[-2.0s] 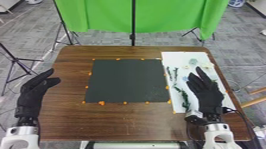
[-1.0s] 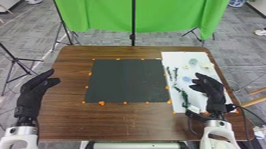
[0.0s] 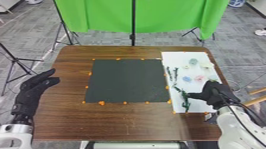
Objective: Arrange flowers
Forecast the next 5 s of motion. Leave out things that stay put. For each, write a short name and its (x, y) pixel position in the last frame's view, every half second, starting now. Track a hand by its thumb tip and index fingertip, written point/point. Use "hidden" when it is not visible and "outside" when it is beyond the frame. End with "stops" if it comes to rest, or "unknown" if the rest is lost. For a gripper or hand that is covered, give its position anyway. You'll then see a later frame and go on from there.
leafy green stem: (183, 98) (183, 98) (183, 98) (183, 98) (191, 85) (150, 77) (119, 76) (108, 81) (105, 85) (105, 88) (104, 90)
left black-gloved robot hand: (59, 80)/(55, 70) (62, 81)/(58, 71) (63, 81)/(60, 71) (64, 82)/(61, 72) (64, 82)/(61, 72) (56, 80)/(53, 70) (58, 80)/(55, 71) (64, 81)/(61, 72) (69, 82)/(66, 73) stops
right black-gloved robot hand: (187, 95)/(207, 83) (180, 98)/(197, 84) (178, 101)/(189, 87) (179, 101)/(185, 91) (186, 88)/(191, 81) (145, 77)/(150, 69) (116, 76)/(120, 69) (105, 81)/(109, 74) (103, 84)/(107, 77) (103, 86)/(108, 78) (103, 87)/(108, 78)

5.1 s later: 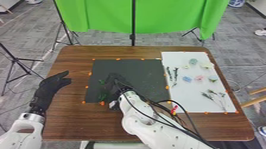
thin branching olive sprig: (216, 99) (216, 99) (216, 99) (216, 99) (217, 99) (198, 86) (176, 77) (145, 79) (132, 84) (131, 88) (129, 89)
left black-gloved robot hand: (71, 81)/(68, 72) (65, 83)/(62, 74) (59, 86)/(57, 76) (60, 86)/(58, 77) (60, 87)/(58, 78) (60, 89)/(57, 79) (59, 90)/(57, 81) (59, 92)/(58, 83) (63, 95)/(62, 86) (65, 96)/(65, 87) (65, 96)/(65, 87)
right black-gloved robot hand: (103, 87)/(108, 78) (148, 72)/(159, 61) (192, 56)/(209, 45) (218, 96)/(233, 84) (217, 100)/(224, 92) (198, 86)/(206, 81) (177, 76)/(184, 72) (145, 78)/(152, 74) (131, 82)/(138, 79) (128, 86)/(135, 83) (126, 87)/(133, 83)

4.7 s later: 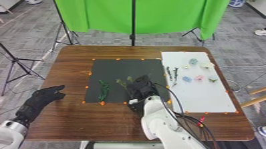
left black-gloved robot hand: (65, 96)/(65, 87) (66, 96)/(65, 87) (65, 96)/(65, 87) (65, 96)/(65, 87) (66, 96)/(66, 87) (67, 96)/(66, 87) (67, 96)/(67, 87) (69, 95)/(68, 86) (64, 90)/(63, 80) (56, 84)/(54, 74) (56, 85)/(54, 76)
right black-gloved robot hand: (128, 87)/(135, 83) (125, 87)/(132, 83) (120, 84)/(128, 80) (117, 86)/(125, 81) (117, 99)/(126, 90) (135, 91)/(145, 82) (163, 70)/(177, 63) (166, 68)/(179, 60) (165, 72)/(177, 62) (166, 76)/(175, 66) (165, 77)/(169, 68)

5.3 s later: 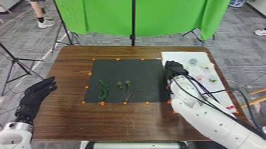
dark forked sprig: (168, 76) (161, 76) (151, 81) (146, 87) (145, 89) stops
left black-gloved robot hand: (57, 87)/(54, 77) (58, 88)/(57, 78) (61, 88)/(60, 78) (63, 87)/(62, 78) (64, 88)/(62, 79) (64, 88)/(63, 79) (65, 87)/(64, 78) (61, 85)/(59, 76) stops
right black-gloved robot hand: (166, 77)/(167, 69) (157, 74)/(161, 68) (148, 79)/(152, 72) (145, 86)/(149, 79) (144, 88)/(148, 80) (144, 86)/(150, 77) (155, 72)/(165, 65) (180, 70)/(191, 61) (180, 77)/(189, 67) (183, 79)/(190, 71) (183, 80)/(187, 73)

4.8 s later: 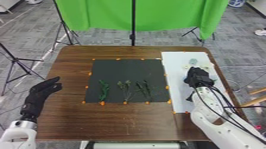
light blue flower: (187, 79) (184, 78) (146, 62) (113, 72) (93, 81) (93, 86) (93, 88) (95, 89) stops
left black-gloved robot hand: (62, 87)/(59, 77) (62, 86)/(60, 77) (53, 87)/(50, 78) (49, 86)/(45, 77) (49, 83)/(45, 74) (55, 81)/(50, 72) (55, 83)/(50, 74) (56, 83)/(52, 74) (51, 86)/(47, 77) (50, 90)/(46, 81) (51, 92)/(47, 83)
right black-gloved robot hand: (185, 81)/(189, 74) (182, 79)/(185, 72) (147, 64)/(148, 57) (113, 73)/(111, 65) (92, 80)/(88, 72) (92, 85)/(87, 76) (91, 86)/(86, 77) (94, 86)/(90, 76) (113, 66)/(115, 52) (173, 64)/(184, 53) (191, 72)/(202, 62)

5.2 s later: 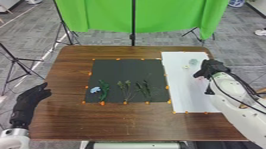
pink flower: (199, 78) hidden hidden hidden (98, 68) (101, 72) (103, 74) (107, 78) stops
left black-gloved robot hand: (51, 92)/(47, 83) (52, 94)/(48, 84) (52, 94)/(48, 84) (56, 90)/(52, 80) (59, 86)/(56, 77) (62, 83)/(59, 74) (64, 83)/(61, 74) (64, 83)/(62, 74) (60, 86)/(56, 77) (54, 89)/(51, 80) (52, 91)/(49, 82)
right black-gloved robot hand: (194, 76)/(203, 65) (197, 78)/(201, 72) (197, 75)/(201, 68) (151, 72)/(154, 65) (104, 68)/(107, 61) (98, 71)/(101, 64) (101, 73)/(103, 66) (103, 76)/(105, 67) (117, 57)/(124, 45) (160, 44)/(172, 33) (202, 70)/(215, 60)

